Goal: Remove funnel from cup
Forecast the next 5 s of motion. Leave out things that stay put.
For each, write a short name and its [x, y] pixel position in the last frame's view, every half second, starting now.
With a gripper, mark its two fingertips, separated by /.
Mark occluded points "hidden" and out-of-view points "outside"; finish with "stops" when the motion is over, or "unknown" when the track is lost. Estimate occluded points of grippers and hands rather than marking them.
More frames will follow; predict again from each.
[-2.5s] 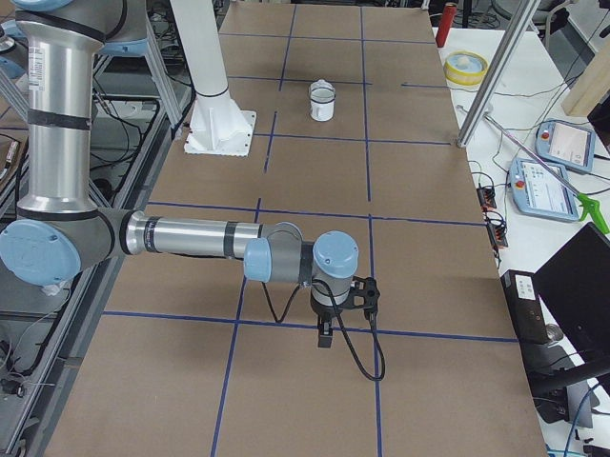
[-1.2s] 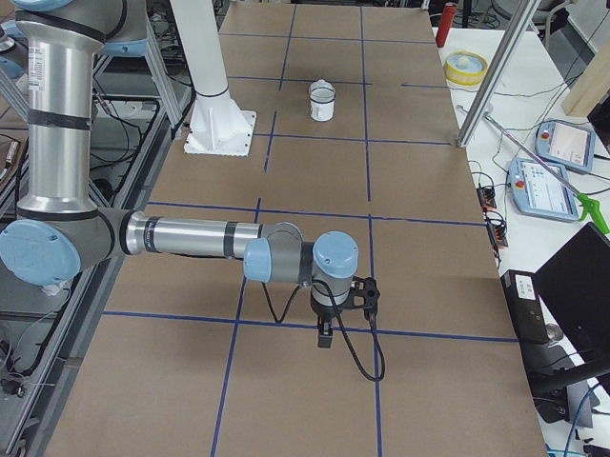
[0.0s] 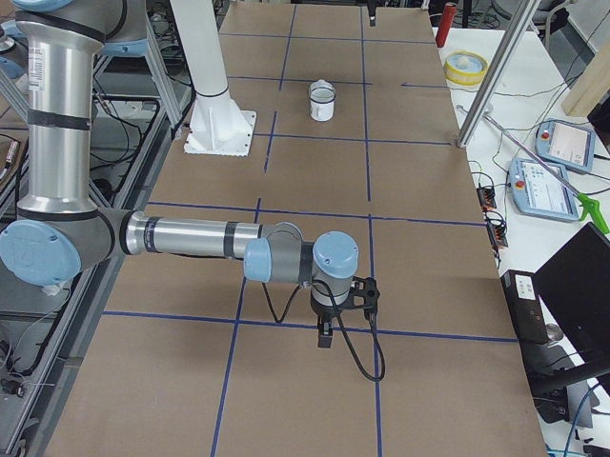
clear glass funnel: [322, 95] [322, 95] [322, 95] [322, 95] [322, 95] [327, 81] [332, 67] [354, 71] [381, 80] [399, 88] [398, 93]
right gripper: [373, 26]/[372, 19] [356, 62]/[350, 55] [343, 85]/[335, 78] [335, 92]/[330, 88] [328, 100]/[325, 97] [333, 85]/[330, 82] [338, 69]/[336, 67] [360, 69]/[359, 67] [388, 74]/[388, 71] [406, 79]/[408, 75] [403, 84]/[408, 79]

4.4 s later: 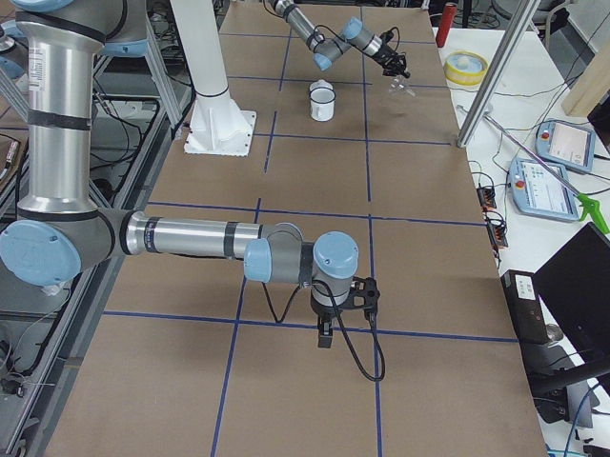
right gripper: [407, 77]/[408, 74] [404, 83]/[408, 78] [397, 83]/[405, 77] [385, 75]/[397, 70] [370, 64]/[379, 59] [352, 50]/[353, 45] [340, 63]/[339, 59] [331, 80]/[330, 75] [328, 84]/[327, 78] [325, 87]/[324, 81] [323, 86]/[322, 81]

